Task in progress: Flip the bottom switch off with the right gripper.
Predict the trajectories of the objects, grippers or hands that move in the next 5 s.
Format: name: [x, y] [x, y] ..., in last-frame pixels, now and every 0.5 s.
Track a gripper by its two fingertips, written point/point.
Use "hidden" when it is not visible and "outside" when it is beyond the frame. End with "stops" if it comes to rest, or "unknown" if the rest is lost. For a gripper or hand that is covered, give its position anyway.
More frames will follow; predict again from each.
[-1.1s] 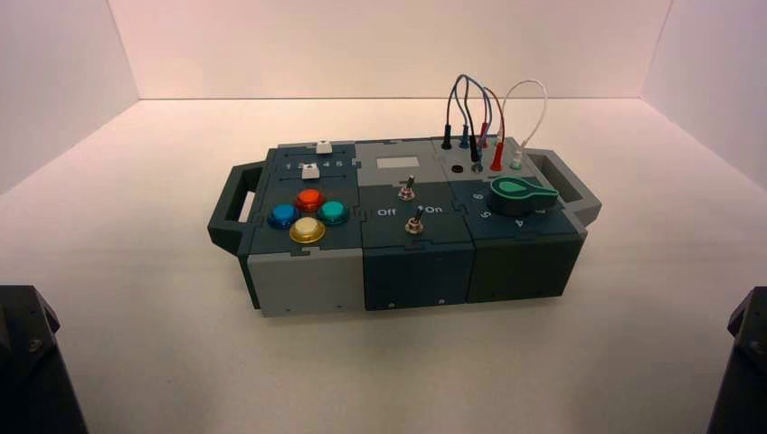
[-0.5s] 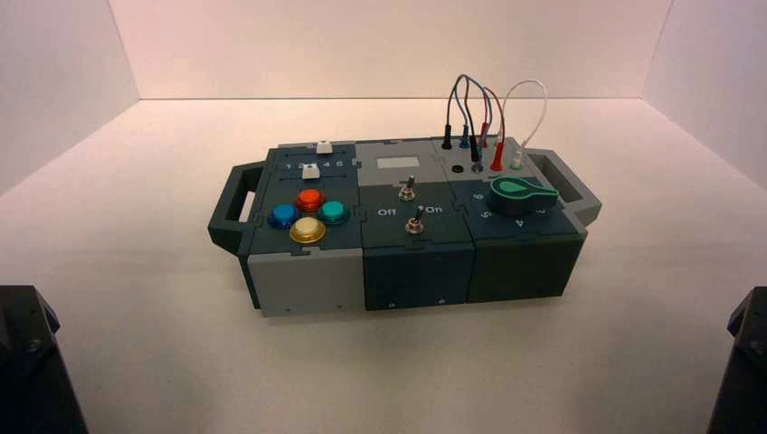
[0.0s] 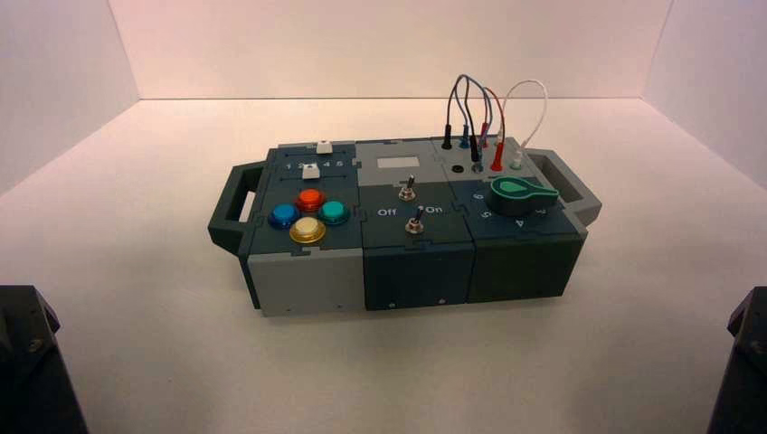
robot's left gripper: outside outside outside [177, 15]/[177, 15] [188, 48]/[188, 48] [215, 91]/[216, 91] [235, 132]/[235, 132] [247, 175]/[247, 175] [251, 189]/[252, 189] stops
robot's right gripper: outside outside outside [671, 13]/[672, 13] [650, 29]/[651, 29] [621, 67]/[621, 67] [590, 78]/[590, 78] [587, 79]/[587, 79] [581, 83]/[582, 83] [544, 124]/[544, 124] [525, 160]/[526, 160]

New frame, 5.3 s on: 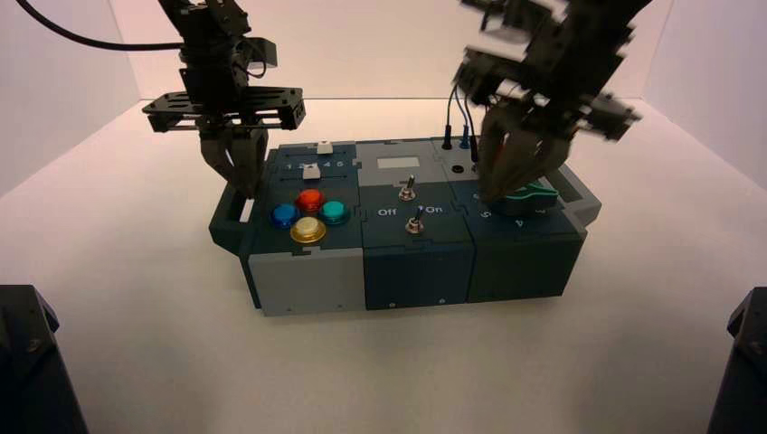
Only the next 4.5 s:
control box with buttons and switches: [405, 221] [405, 221] [405, 221] [405, 221] [404, 221] [402, 221] [399, 224] [392, 232] [388, 237] [381, 247]
robot's right gripper: [485, 198]/[486, 198] [456, 214]/[457, 214] [441, 217]/[441, 217] [431, 224]/[432, 224] [424, 223]/[425, 223] [414, 226]/[415, 226] [408, 232]/[409, 232] [394, 240]/[394, 240] [376, 248]/[376, 248] [349, 262]/[349, 262]

